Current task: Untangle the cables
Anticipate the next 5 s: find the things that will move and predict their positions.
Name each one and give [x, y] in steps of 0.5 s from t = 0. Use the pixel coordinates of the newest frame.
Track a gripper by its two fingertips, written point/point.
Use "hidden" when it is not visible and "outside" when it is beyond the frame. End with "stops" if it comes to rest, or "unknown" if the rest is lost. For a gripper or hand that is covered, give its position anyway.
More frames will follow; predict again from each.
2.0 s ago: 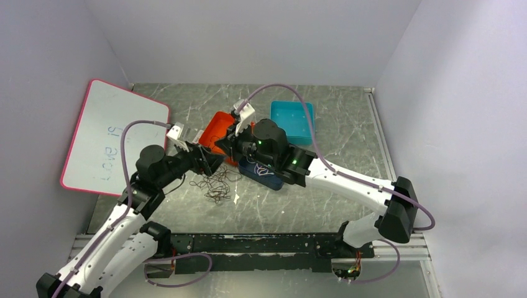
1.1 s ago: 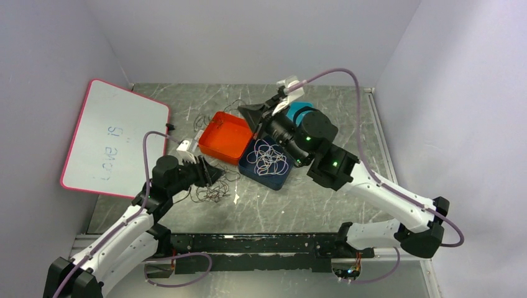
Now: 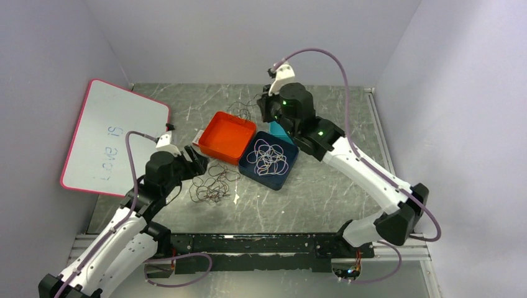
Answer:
thin black cable: [245, 109] [233, 127] [227, 141] stops
thin brown cable: [211, 187] [211, 187] [211, 187] [211, 187] [211, 187] [211, 187] [211, 187] [211, 187] [211, 187] [212, 180] [217, 173]
robot's left gripper: [191, 162]/[208, 158] [182, 167]/[202, 161] [181, 168]/[201, 162] [181, 171]/[201, 164] [181, 171]/[201, 164] [181, 172]/[202, 165] [177, 169]/[195, 161] [167, 168]/[187, 159] [167, 168]/[186, 159] [178, 159]/[199, 151] [187, 154]/[207, 153]
robot's right gripper: [259, 100]/[259, 100] [246, 112]/[246, 112] [236, 127]/[236, 127] [232, 132]/[233, 131] [231, 135]/[235, 133] [235, 127]/[245, 122] [219, 165]/[226, 160] [200, 181]/[207, 175] [199, 181]/[201, 179] [208, 154]/[208, 154] [213, 144]/[213, 144]

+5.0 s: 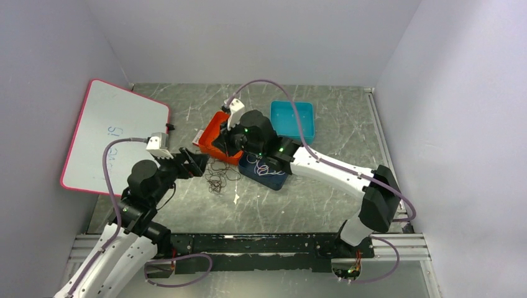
thin brown cable: [217, 173] [218, 173] [219, 170] [221, 154] [225, 125] [231, 116] [228, 120] [220, 121] [214, 119] [210, 106] [216, 94]
robot's left gripper: [188, 153]/[208, 153] [201, 146]/[219, 152] [212, 151]/[218, 153] [213, 159]/[217, 160] [214, 166]/[217, 166] [209, 165]/[220, 167] [202, 153]/[215, 158] [208, 149]/[221, 155] [219, 143]/[229, 148] [222, 160]/[228, 163] [218, 173]/[225, 175]
robot's right gripper: [213, 143]/[213, 143] [208, 143]/[209, 143] [207, 140]/[207, 140] [216, 117]/[217, 117] [231, 95]/[231, 95] [239, 87]/[239, 87] [226, 94]/[226, 94] [220, 94]/[221, 94] [213, 93]/[213, 93] [213, 80]/[213, 80] [224, 67]/[224, 66]

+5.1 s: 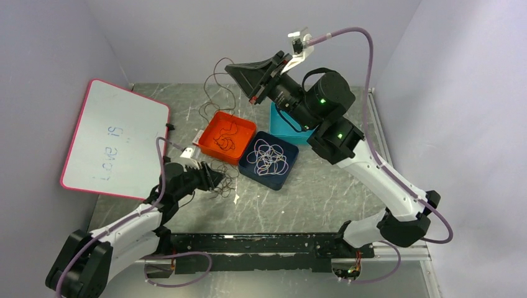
thin brown cable: [217, 92] [260, 90] [281, 106] [292, 113] [291, 125] stops
robot's left gripper: [218, 173]/[224, 174] [209, 172]/[218, 172] [203, 167]/[213, 166] [197, 165]/[209, 164] [197, 169]/[210, 167] [198, 170]/[211, 168] [196, 165]/[209, 163] stops
robot's right gripper: [228, 65]/[228, 65] [264, 67]/[264, 67] [286, 76]/[286, 76] [295, 87]/[295, 87] [291, 106]/[292, 106] [292, 107]/[302, 107] [280, 102]/[290, 102] [230, 149]/[238, 146] [224, 173]/[231, 170] [229, 192]/[239, 189] [224, 190]/[233, 189]

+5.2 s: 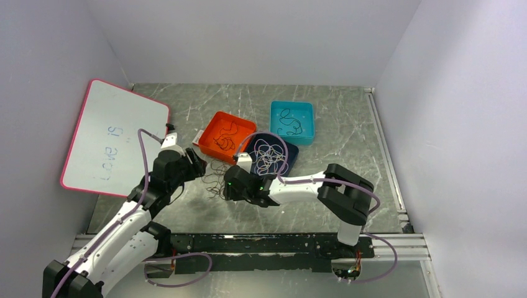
thin brown cable: [219, 179] [219, 179] [219, 179] [219, 179] [219, 179] [220, 174] [224, 158] [227, 149] [229, 152] [228, 153] [227, 158]
robot's left gripper: [192, 165]/[205, 162] [193, 164]/[205, 161] [193, 164]/[205, 161] [193, 163]/[205, 161] [193, 163]/[205, 161] [191, 162]/[206, 159] [190, 151]/[208, 151] [194, 140]/[212, 145] [199, 135]/[216, 143] [212, 142]/[220, 146] [215, 143]/[216, 143]
robot's right gripper: [224, 192]/[232, 191] [223, 191]/[234, 190] [221, 191]/[232, 190] [222, 190]/[232, 189] [227, 185]/[229, 185] [229, 173]/[229, 173] [234, 140]/[235, 140] [235, 133]/[236, 133] [238, 143]/[238, 142] [237, 144]/[237, 144] [238, 153]/[242, 149]

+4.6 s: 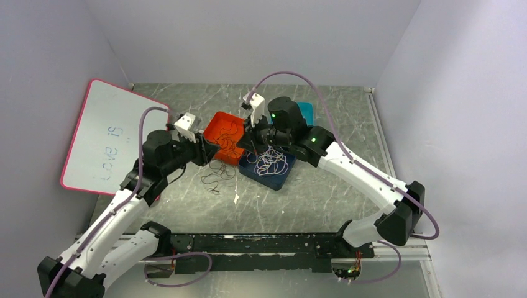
thin brown cable: [228, 153] [227, 160] [223, 156] [223, 156] [215, 143] [210, 135] [210, 136] [212, 141] [214, 142] [215, 145] [211, 135]
robot's left gripper: [215, 144]/[220, 146] [213, 141]/[214, 141] [213, 138]/[214, 138] [213, 139]/[214, 139] [207, 133]/[208, 134] [196, 119]/[197, 120] [201, 122]/[202, 122] [208, 124]/[208, 124] [209, 125]/[209, 125] [208, 126]/[208, 126] [203, 122]/[203, 122]
robot's right gripper: [237, 144]/[238, 144] [238, 155]/[243, 149] [225, 145]/[234, 135] [217, 140]/[224, 134] [228, 147]/[231, 145] [245, 173]/[248, 172] [229, 135]/[239, 126] [209, 135]/[217, 125] [214, 129]/[221, 123] [221, 127]/[223, 126] [244, 144]/[247, 143]

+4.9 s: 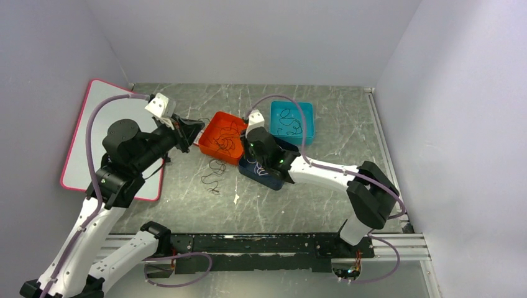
thin brown cable: [212, 136] [207, 127] [205, 120] [207, 120] [211, 124] [211, 124] [211, 125] [212, 125] [227, 118] [254, 104] [276, 94]
robot's left gripper: [203, 122]/[204, 122] [196, 112]/[197, 112] [195, 98]/[195, 98] [199, 100]/[200, 101] [205, 104]/[205, 105] [205, 105]/[206, 105] [206, 105]/[206, 106] [206, 107]/[207, 107] [200, 109]/[208, 113] [197, 117]/[216, 124] [198, 127]/[219, 132]
robot's right gripper: [242, 142]/[245, 141] [254, 156]/[256, 155] [241, 169]/[253, 156] [245, 165]/[258, 147] [232, 154]/[242, 131] [224, 145]/[236, 124] [215, 140]/[226, 125] [219, 130]/[220, 128] [228, 126]/[229, 125] [260, 105]/[260, 104] [287, 101]/[287, 101]

